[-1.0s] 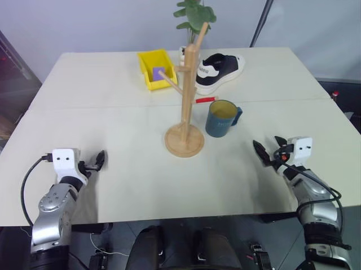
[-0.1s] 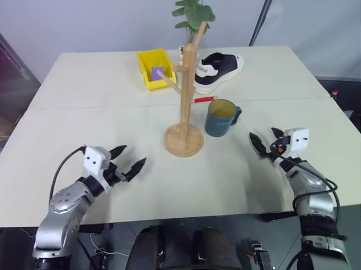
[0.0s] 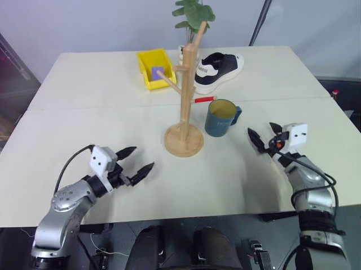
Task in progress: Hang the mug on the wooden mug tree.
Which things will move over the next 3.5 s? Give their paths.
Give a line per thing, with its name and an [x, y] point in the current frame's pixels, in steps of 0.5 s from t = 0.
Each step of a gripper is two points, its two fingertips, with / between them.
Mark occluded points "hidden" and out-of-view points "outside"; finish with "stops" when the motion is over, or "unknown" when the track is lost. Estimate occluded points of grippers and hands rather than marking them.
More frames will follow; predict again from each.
blue mug: [222, 118] [221, 118] [220, 118] [221, 119] [225, 122] [227, 126] [213, 122] [205, 119]
left gripper: [154, 162]/[136, 147] [161, 166]/[144, 149] [167, 170]/[152, 150] [168, 172]/[153, 151] [168, 172]/[153, 151] [170, 163]/[156, 141] [168, 147]/[152, 125] [167, 147]/[150, 125]
right gripper: [248, 128]/[269, 122] [240, 123]/[260, 116] [232, 118]/[250, 109] [232, 118]/[244, 110] [238, 117]/[241, 114] [241, 110]/[243, 105] [225, 100]/[226, 95] [214, 97]/[215, 92]

